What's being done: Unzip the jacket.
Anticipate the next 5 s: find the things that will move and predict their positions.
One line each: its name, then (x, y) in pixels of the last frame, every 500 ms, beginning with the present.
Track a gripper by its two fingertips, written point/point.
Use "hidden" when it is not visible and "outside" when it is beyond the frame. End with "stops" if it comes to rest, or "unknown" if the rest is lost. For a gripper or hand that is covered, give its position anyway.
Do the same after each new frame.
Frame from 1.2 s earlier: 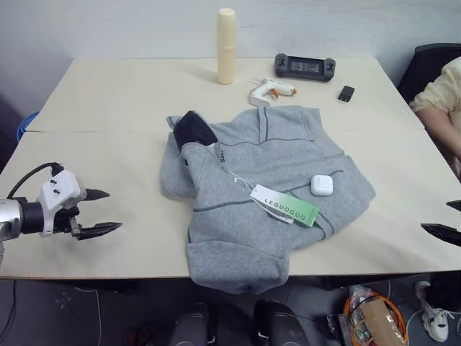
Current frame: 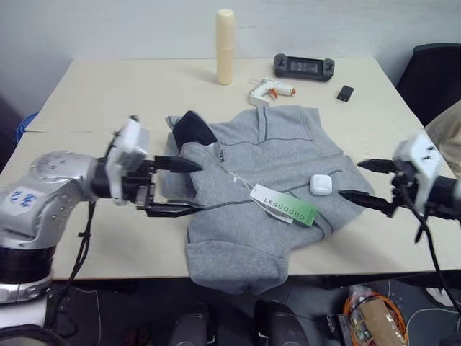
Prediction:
gray zip-up jacket: (259, 191) (259, 191) (260, 191) (263, 191) (263, 191) (261, 191) (261, 191) (258, 192) (259, 196) (258, 210) (260, 220)
white earbud case: (322, 185) (321, 184) (322, 179) (371, 183) (432, 197) (421, 205) (421, 205) hidden (418, 205) stops
green and white hang tag: (284, 205) (284, 205) (285, 205) (287, 205) (287, 205) (285, 205) (285, 205) (280, 207) (275, 215) (264, 240) (258, 257)
left gripper: (203, 168)/(205, 208) (243, 185)/(236, 227) (246, 184)/(239, 226) (251, 181)/(244, 222) (258, 178)/(251, 220) (254, 186)/(245, 228) (234, 209)/(220, 246) (216, 234)/(206, 253) (207, 238)/(203, 246) (187, 253)/(183, 259) (177, 264)/(171, 275)
right gripper: (357, 164)/(338, 192) (327, 170)/(315, 195) (324, 170)/(315, 191) (371, 176)/(360, 194) (427, 191)/(415, 203) (411, 192)/(398, 214) (386, 185)/(380, 219) (352, 186)/(355, 213) (360, 215)/(361, 225) (363, 248)/(362, 257) (364, 265)/(363, 278)

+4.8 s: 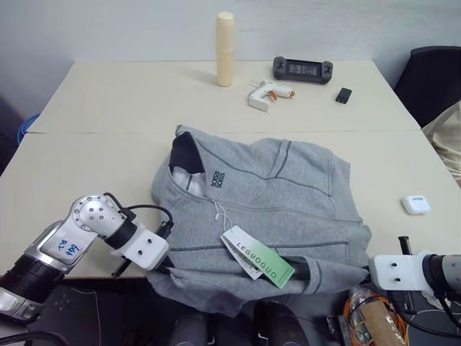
white earbud case: (416, 205) (421, 207) hidden (424, 210) stops
green and white hang tag: (257, 257) (259, 258) (254, 262) (256, 262) (256, 262) (256, 262) (273, 245) (299, 218) (297, 210) (297, 208) (295, 206)
left gripper: (173, 264)/(169, 270) (182, 265)/(173, 282) (191, 200)/(177, 240) (211, 211)/(191, 247) (221, 226)/(199, 262) (253, 232)/(228, 257) (265, 225)/(254, 237) (280, 207)/(279, 210) (282, 211)/(278, 216) (258, 198)/(252, 216) (231, 183)/(221, 214)
right gripper: (363, 267)/(362, 279) (365, 260)/(364, 278) (346, 208)/(340, 252) (276, 236)/(269, 270) (284, 244)/(277, 281) (316, 236)/(307, 277) (323, 232)/(312, 273) (323, 229)/(310, 268) (325, 222)/(311, 260) (304, 212)/(294, 238) (277, 199)/(272, 211)

